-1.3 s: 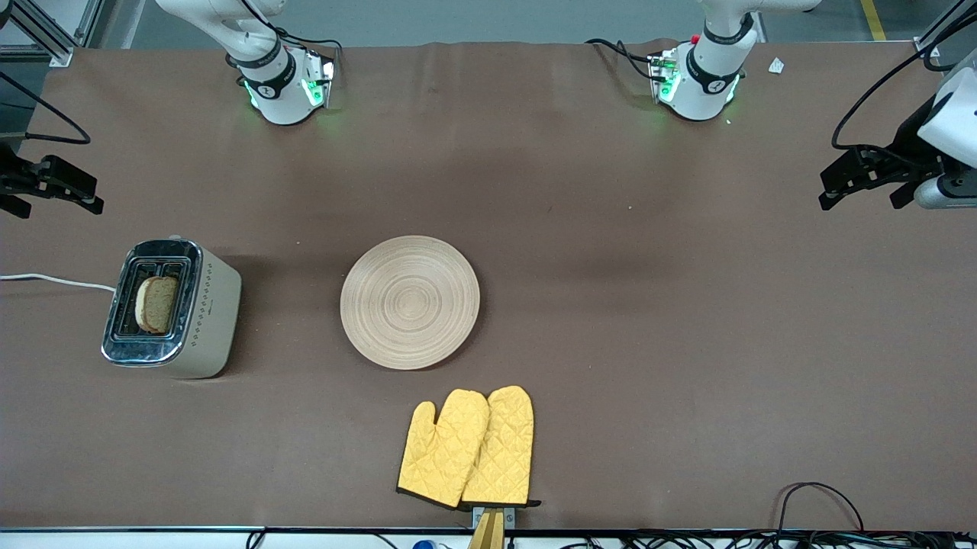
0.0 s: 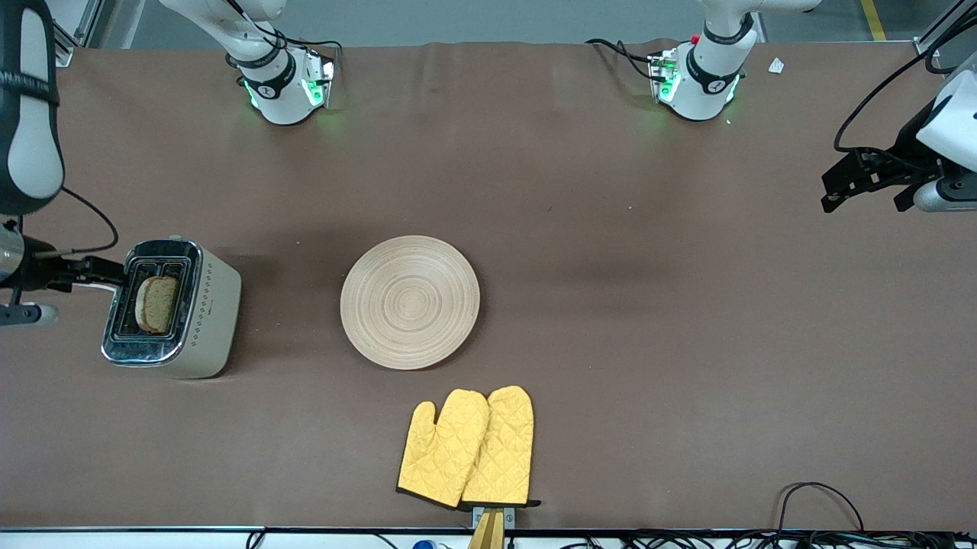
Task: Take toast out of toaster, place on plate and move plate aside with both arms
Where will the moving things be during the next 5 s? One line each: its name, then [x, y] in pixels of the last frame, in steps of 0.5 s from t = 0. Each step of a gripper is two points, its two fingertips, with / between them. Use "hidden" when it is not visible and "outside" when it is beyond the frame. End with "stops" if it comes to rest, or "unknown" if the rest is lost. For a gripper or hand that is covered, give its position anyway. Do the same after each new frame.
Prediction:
slice of toast: [160, 303] [160, 303] [160, 303] [147, 303] [167, 287] [313, 297] [343, 299] [366, 301] [388, 302] stops
robot's left gripper: [827, 207]/[894, 206] [827, 207]/[894, 206] [827, 206]/[893, 205] [827, 206]/[893, 205] [827, 206]/[893, 205] [827, 206]/[893, 205] [828, 206]/[894, 205] [827, 206]/[893, 204] [800, 209]/[861, 214] [668, 252]/[706, 259] [511, 303]/[544, 304]
robot's right gripper: [71, 287]/[124, 283] [104, 304]/[153, 299] [138, 305]/[159, 303] [124, 302]/[129, 301] [132, 279]/[136, 278] [292, 294]/[294, 293] [395, 275]/[397, 274] [384, 291]/[387, 291] [356, 301]/[372, 300] [298, 308]/[329, 305] [172, 275]/[214, 270]

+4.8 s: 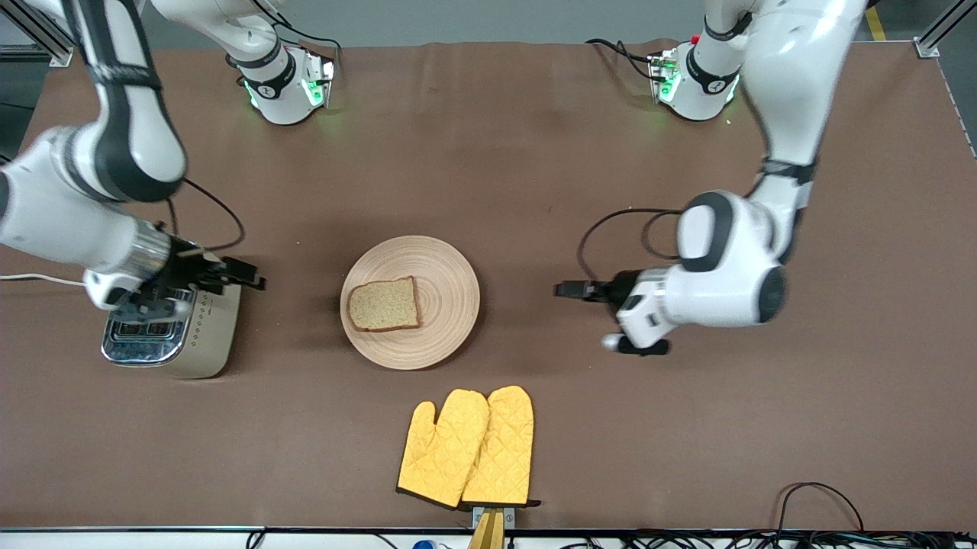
slice of toast: [383, 305] [383, 305] [383, 305] [382, 312] [448, 332] [584, 316] [669, 300] [692, 294] stops
round wooden plate: [409, 302] [409, 302] [409, 302] [406, 307] [478, 327] [620, 316] [702, 300] [722, 294] stops
robot's left gripper: [554, 291]/[589, 295] [460, 315]/[489, 310] [444, 311]/[464, 309] [450, 315]/[455, 315] [523, 338]/[527, 339] [670, 337]/[672, 339] [755, 320]/[756, 322] [767, 312]/[767, 314] [786, 321]/[793, 336] [771, 326]/[812, 350] [809, 247]/[878, 265]
robot's right gripper: [222, 289]/[261, 285] [73, 254]/[130, 250] [34, 227]/[98, 223] [15, 226]/[82, 224] [12, 226]/[78, 225] [19, 227]/[84, 224] stops

